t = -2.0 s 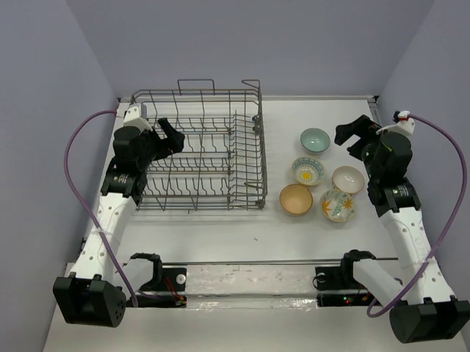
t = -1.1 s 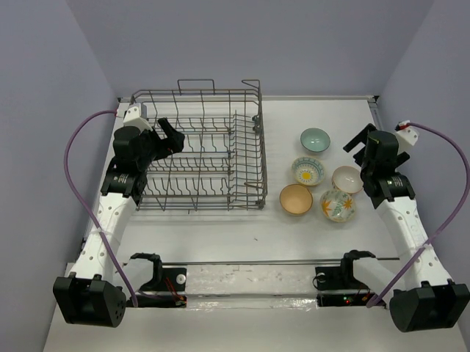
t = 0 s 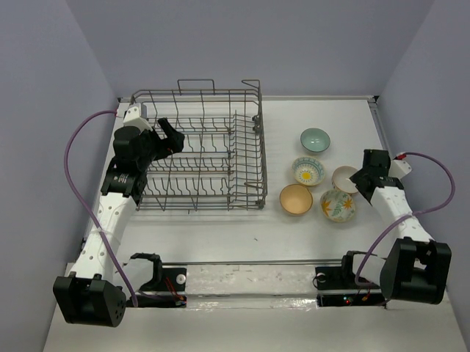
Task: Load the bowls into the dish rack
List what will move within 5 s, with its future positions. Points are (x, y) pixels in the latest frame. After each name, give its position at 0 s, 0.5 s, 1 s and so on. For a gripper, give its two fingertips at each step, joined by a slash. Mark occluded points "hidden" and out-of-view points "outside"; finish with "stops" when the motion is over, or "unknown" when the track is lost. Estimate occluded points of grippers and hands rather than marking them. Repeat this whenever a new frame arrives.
white bowl with dark stripes outside: (348, 180) (348, 180) (348, 180) (347, 179) (349, 174) (348, 149) (309, 115) (237, 122) (223, 120) (211, 123) (206, 120)
robot's left gripper: (161, 141)/(183, 135) (161, 141)/(183, 135) (161, 141)/(183, 135) (161, 142)/(183, 135) (162, 142)/(184, 136) (163, 142)/(185, 136) (173, 136)/(194, 131) (183, 114)/(205, 112) (191, 123)/(209, 121) (198, 126)/(204, 126) (196, 129)/(198, 129)
robot's right gripper: (360, 182)/(371, 195) (357, 184)/(365, 193) (356, 191)/(361, 197) (357, 191)/(357, 191) (360, 189)/(360, 189) (365, 163)/(365, 163) (323, 115)/(323, 115) (250, 121)/(250, 121) (240, 116)/(240, 116) (229, 119)/(229, 119) (227, 120)/(227, 120)

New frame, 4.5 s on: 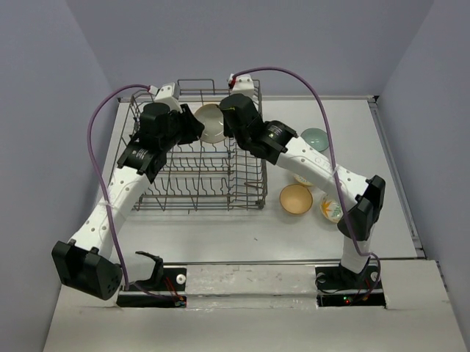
white bowl with dark stripes outside: (211, 123) (206, 120) (201, 116) (185, 111) (156, 107) (137, 109) (138, 116) (140, 122) (143, 125) (150, 131) (149, 131)
robot's left gripper: (198, 126)/(204, 126) (196, 129)/(198, 129) (191, 122)/(193, 122) (169, 107)/(170, 106) (131, 101)/(132, 101) (125, 108)/(126, 108) (124, 112)/(125, 113) (131, 116)/(132, 116) (136, 118)/(137, 118) (141, 122)/(146, 125) (140, 121)/(149, 128)
robot's right gripper: (229, 119)/(229, 119) (227, 120)/(227, 120) (212, 120)/(232, 117) (240, 112)/(265, 111) (278, 130)/(305, 131) (279, 140)/(305, 140) (280, 142)/(305, 143) stops

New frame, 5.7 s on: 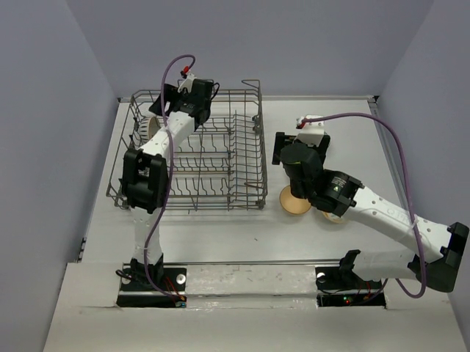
blue-patterned bowl with yellow centre: hidden hidden (308, 171) (308, 171) (308, 171) (306, 170) (303, 168) (303, 166) (312, 149) (294, 109) (257, 117)
robot's left gripper: (151, 109)/(166, 113) (157, 103)/(182, 101) (171, 127)/(194, 128) (174, 126)/(197, 127) (175, 127)/(198, 128) (177, 128)/(199, 129) (178, 129)/(201, 130) (179, 129)/(201, 130) (181, 130)/(203, 131) (201, 116)/(223, 117) (221, 116)/(240, 116)
robot's right gripper: (281, 143)/(308, 144) (317, 138)/(341, 147) (332, 168)/(352, 178) (323, 173)/(340, 181) (316, 172)/(331, 179) (310, 170)/(324, 177) (313, 176)/(317, 178) (316, 173)/(317, 173) (327, 156)/(328, 156) (314, 108)/(314, 108) (270, 118)/(270, 118)

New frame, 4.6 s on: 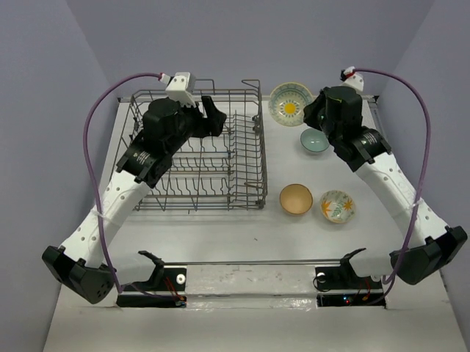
blue-patterned bowl with yellow centre: (291, 104) (252, 119) (245, 120) (243, 121) (228, 109) hidden (149, 107) (154, 114) (160, 122) (167, 124) (171, 128)
robot's left gripper: (204, 114)/(226, 115) (222, 116)/(241, 117) (229, 117)/(239, 117) (231, 119)/(231, 119) (216, 105)/(216, 105) (144, 85)/(144, 85) (138, 102)/(138, 102) (152, 110)/(152, 110) (154, 114)/(154, 114) (163, 117)/(163, 117) (163, 117)/(166, 119)
robot's right gripper: (306, 108)/(307, 108) (267, 118)/(268, 118) (260, 117)/(261, 117) (258, 119)/(259, 119) (252, 109)/(270, 111) (272, 121)/(291, 123) (274, 132)/(293, 134) (280, 134)/(298, 136) stops

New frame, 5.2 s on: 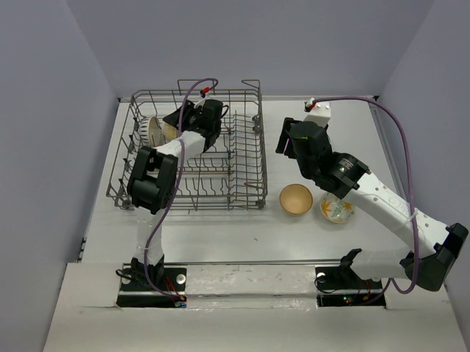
robot's left gripper: (164, 118)/(170, 122) (162, 117)/(174, 125) (165, 113)/(178, 122) (161, 91)/(183, 93) (154, 100)/(182, 98) (164, 112)/(190, 112) (164, 112)/(190, 112) (164, 112)/(190, 111) (164, 112)/(190, 112) (166, 113)/(192, 113) (170, 113)/(195, 114)
robot's right gripper: (281, 135)/(300, 138) (281, 135)/(301, 138) (284, 134)/(304, 136) (318, 137)/(338, 144) (342, 172)/(359, 182) (340, 193)/(356, 207) (333, 212)/(347, 227) (333, 216)/(343, 228) (332, 219)/(339, 229) (338, 216)/(339, 217) (345, 211)/(345, 212)

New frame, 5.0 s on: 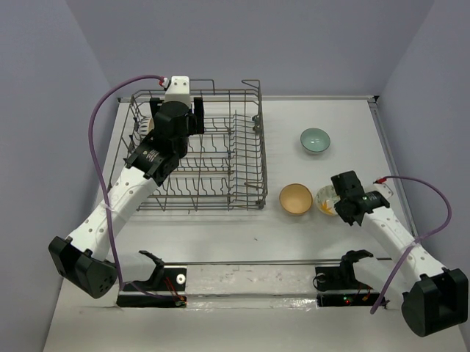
bowl with orange flowers and green leaves: (332, 200) (336, 146) (293, 109) (267, 109) (244, 109) (239, 111) (236, 114) (193, 88) (176, 99) (174, 112) (176, 115)
robot's left gripper: (169, 113)/(195, 113) (177, 112)/(203, 112) (204, 103)/(228, 104) (222, 109)/(242, 109) (227, 115)/(238, 115) (227, 112)/(227, 112) (222, 114)/(222, 114) (178, 90)/(178, 90) (166, 101)/(166, 101) (166, 110)/(166, 110) (169, 111)/(169, 111)
robot's right gripper: (345, 212)/(345, 213) (349, 158)/(349, 158) (305, 117)/(306, 117) (264, 114)/(264, 114) (259, 111)/(259, 111) (254, 114)/(255, 114) (246, 108)/(263, 111) (262, 114)/(280, 118) (267, 128)/(284, 131) (271, 132)/(289, 135) (271, 132)/(289, 136)

